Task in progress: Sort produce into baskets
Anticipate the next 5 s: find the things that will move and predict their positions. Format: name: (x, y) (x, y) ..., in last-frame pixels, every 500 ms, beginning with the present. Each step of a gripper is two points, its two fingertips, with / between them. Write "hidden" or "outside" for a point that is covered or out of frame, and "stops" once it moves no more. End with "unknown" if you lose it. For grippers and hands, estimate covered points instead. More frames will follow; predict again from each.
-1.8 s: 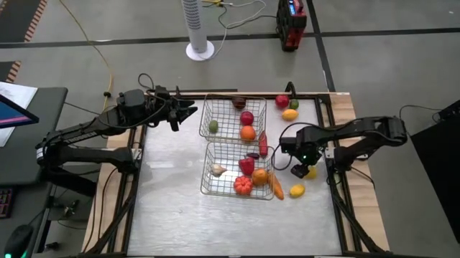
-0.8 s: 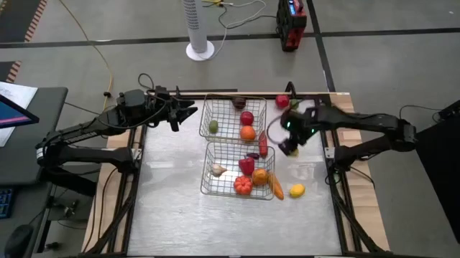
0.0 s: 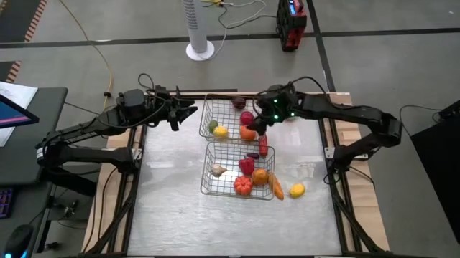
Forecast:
yellow lemon: (220, 131) (228, 132) stops
yellow lemon: (297, 191) (297, 191) hidden hidden hidden hidden (238, 112) (218, 115) stops
orange carrot: (276, 186) (276, 186) (276, 186) (276, 186) (276, 186) (276, 186) (276, 186) (276, 186) (276, 185) (281, 179) (285, 173)
robot's right gripper: (246, 128)/(253, 121) (287, 181)/(286, 166) (298, 197)/(295, 178) (298, 198)/(296, 187) (297, 174)/(295, 165) (276, 128)/(278, 118) (254, 114)/(261, 101) (275, 145)/(281, 133) (279, 186)/(284, 175) (274, 193)/(283, 179) (280, 191)/(284, 182)

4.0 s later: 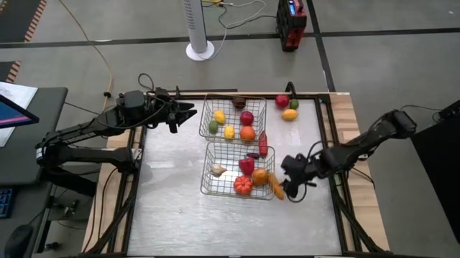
orange carrot: (276, 186) (280, 179) (285, 173) (285, 165) (270, 148) (249, 150) (232, 168) stops
robot's left gripper: (194, 106)/(197, 111) (194, 106)/(197, 111) (194, 106)/(196, 111) (193, 104)/(196, 110) (193, 105)/(196, 110) (194, 106)/(196, 111) (194, 107)/(196, 112) (194, 107)/(196, 112) (192, 109)/(193, 115) (188, 98)/(192, 104) (188, 99)/(192, 104)
robot's right gripper: (280, 184)/(285, 173) (274, 193)/(283, 179) (279, 192)/(283, 182) (295, 171)/(298, 167) (279, 146)/(282, 143) (254, 157)/(255, 150) (263, 153)/(268, 144) (277, 134)/(286, 129) (279, 121)/(289, 116) (283, 115)/(293, 104) (289, 124)/(296, 113)

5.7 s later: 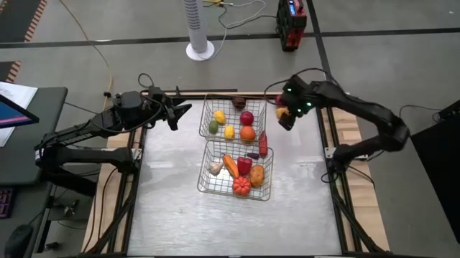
yellow-orange mango: (283, 113) (262, 125) (247, 131) (245, 130) (238, 132) stops
red apple: (282, 101) (282, 101) (282, 101) hidden (282, 101) (282, 101) (282, 101) (281, 99) (275, 102) (266, 109) (257, 115)
robot's right gripper: (281, 122)/(287, 114) (260, 140)/(264, 131) (244, 138)/(249, 130) (241, 128)/(249, 121) (260, 116)/(272, 109) (280, 94)/(293, 90) (277, 102)/(291, 97) (275, 104)/(286, 99) (268, 106)/(277, 98) (249, 115)/(255, 101) (250, 119)/(257, 105)

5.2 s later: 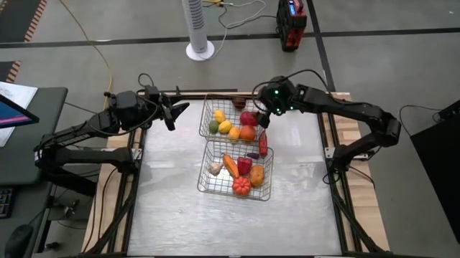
orange carrot: (231, 166) (231, 166) (231, 166) (231, 166) (231, 166) (231, 166) (231, 166) (229, 167) (226, 168) (224, 170) (221, 171)
green lime: (294, 104) (294, 104) (294, 104) hidden hidden hidden (226, 133) (224, 134) (221, 135) (218, 136) (217, 136)
wire basket: (236, 170) (236, 170) (236, 170) (236, 170) (236, 170) (236, 170) (236, 170) (234, 171) (232, 172) (230, 173) (227, 174)
white garlic bulb: (216, 168) (216, 168) (216, 168) (216, 168) (216, 168) (216, 168) (216, 168) (214, 169) (211, 171) (208, 172) (206, 174)
red bell pepper: (244, 166) (244, 166) (244, 166) (244, 166) (244, 166) (244, 166) (244, 166) (243, 166) (240, 167) (238, 168) (236, 169)
robot's right gripper: (251, 114)/(259, 100) (283, 100)/(297, 94) (287, 106)/(302, 103) (289, 109)/(300, 106) (282, 107)/(290, 102) (250, 106)/(255, 97) (241, 123)/(246, 113) (269, 132)/(277, 122) (264, 146)/(275, 139) (260, 151)/(269, 144) (264, 151)/(273, 145)

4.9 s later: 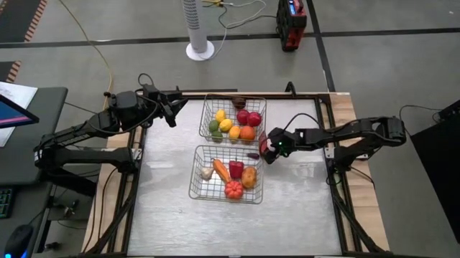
long red chili pepper: (263, 144) (266, 142) (266, 141) (265, 142) (263, 148) (256, 156) (256, 156) (255, 156) stops
small purple eggplant: (253, 156) (253, 156) (253, 156) (253, 156) (248, 158) (239, 158) stops
robot's left gripper: (182, 94)/(187, 100) (181, 95)/(186, 100) (178, 94)/(183, 100) (177, 92)/(183, 97) (176, 91)/(182, 96) (176, 91)/(182, 97) (176, 91)/(182, 97) (179, 94)/(184, 100) (179, 94)/(184, 100) (179, 94)/(184, 100) (171, 90)/(177, 96)
robot's right gripper: (262, 152)/(271, 145) (268, 150)/(278, 143) (266, 147)/(273, 138) (269, 131)/(274, 122) (269, 148)/(273, 141) (272, 156)/(275, 145) (264, 165)/(267, 153) (255, 168)/(261, 157) (260, 160)/(267, 150) (257, 160)/(260, 155) (269, 164)/(271, 158)

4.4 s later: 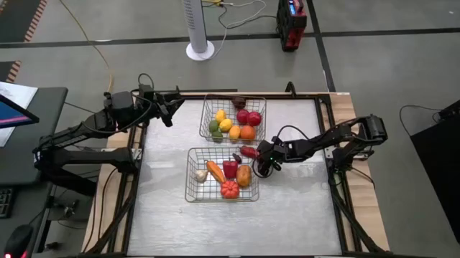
orange carrot: (216, 172) (216, 173) (216, 173) (216, 173) (214, 173) (213, 174) (212, 176) (212, 176) (212, 176) (209, 179) (204, 184)
long red chili pepper: (252, 153) (252, 154) (252, 155) (247, 162) (232, 177) (228, 183) (224, 187) (224, 188) (224, 188) (220, 191) (212, 197)
wire basket: (222, 175) (222, 176) (221, 178) (221, 178) (221, 178) (220, 181) (218, 184) (218, 185) (218, 185) (214, 188) (206, 195)
red bell pepper: (230, 169) (230, 171) (231, 172) (231, 173) (230, 172) (230, 175) (229, 180) (229, 181) (229, 181) (226, 184) (220, 190)
small orange pumpkin: (230, 190) (229, 192) (227, 193) (226, 194) (226, 194) (223, 197) (219, 200) (218, 201) (218, 201) (213, 204) (206, 210)
brown potato: (244, 176) (243, 178) (243, 181) (243, 183) (242, 182) (240, 187) (238, 193) (237, 194) (237, 194) (234, 198) (227, 204)
robot's left gripper: (179, 94)/(184, 100) (173, 92)/(178, 98) (172, 87)/(178, 94) (169, 88)/(174, 95) (161, 88)/(167, 95) stops
robot's right gripper: (256, 160)/(260, 153) (265, 163)/(268, 157) (278, 168)/(280, 161) (248, 172)/(250, 165) (252, 155)/(258, 144) (250, 156)/(255, 144) (245, 164)/(247, 151) (244, 161)/(247, 149) (246, 162)/(246, 149) (235, 167)/(233, 154) (223, 172)/(220, 158)

